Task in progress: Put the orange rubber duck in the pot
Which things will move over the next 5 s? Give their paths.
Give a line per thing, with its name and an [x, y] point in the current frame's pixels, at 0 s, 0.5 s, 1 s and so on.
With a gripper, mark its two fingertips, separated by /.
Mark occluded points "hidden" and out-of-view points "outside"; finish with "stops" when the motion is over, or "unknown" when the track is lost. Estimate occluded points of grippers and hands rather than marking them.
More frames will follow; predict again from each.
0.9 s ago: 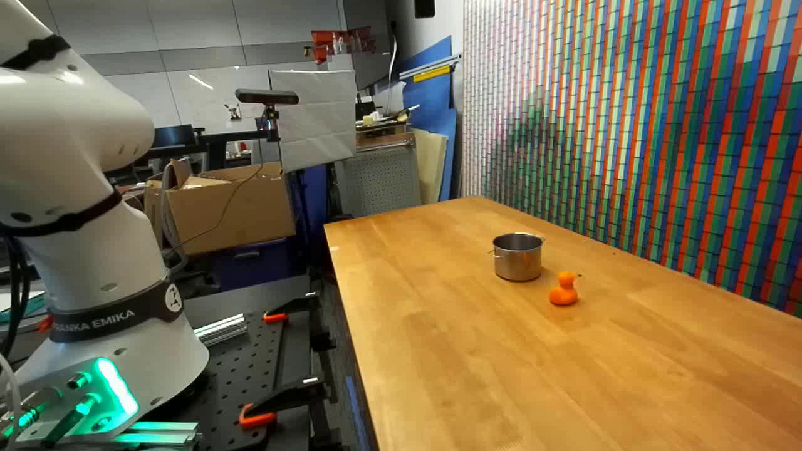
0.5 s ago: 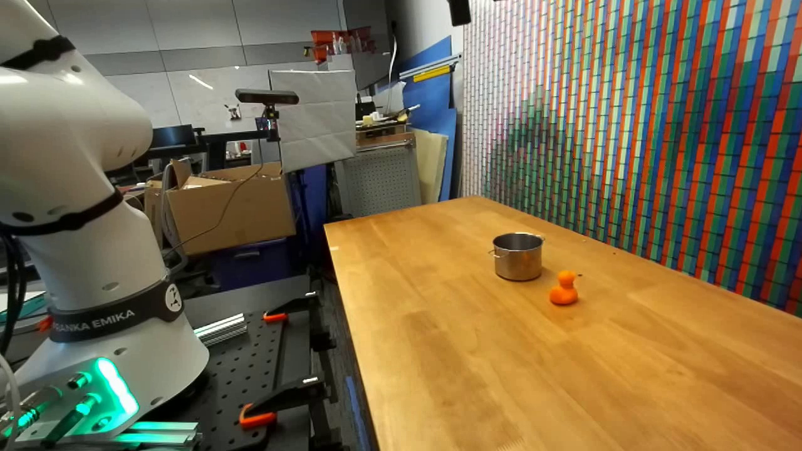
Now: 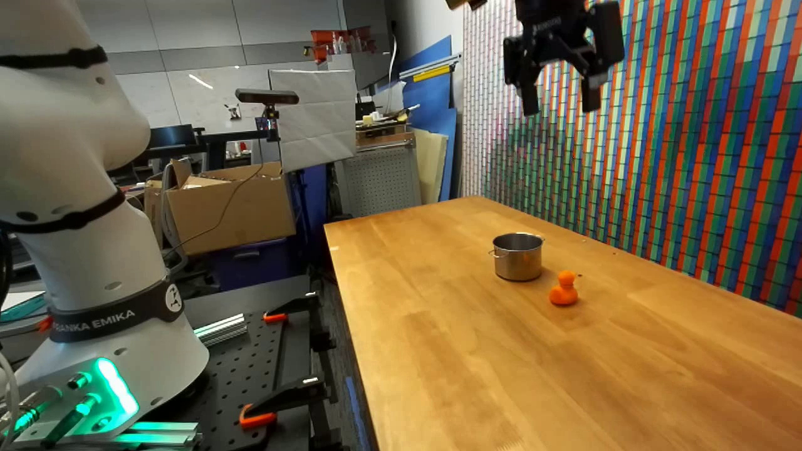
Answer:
orange rubber duck: [564, 289] [564, 289] [564, 289] [564, 289] [564, 288] [568, 275] [572, 263] [565, 236] [521, 202] [486, 193] hidden
small steel pot: [518, 257] [518, 257] [518, 257] [518, 257] [517, 257] [511, 255] [506, 254] stops
black robot gripper: [531, 114]/[591, 110] [533, 189]/[586, 202] [540, 241]/[593, 260] [540, 267]/[591, 287] [536, 276]/[584, 294] [546, 270]/[585, 285] [556, 264]/[586, 275] [554, 242]/[577, 251] [512, 206]/[530, 215] [484, 198]/[503, 208] [501, 202]/[532, 217]

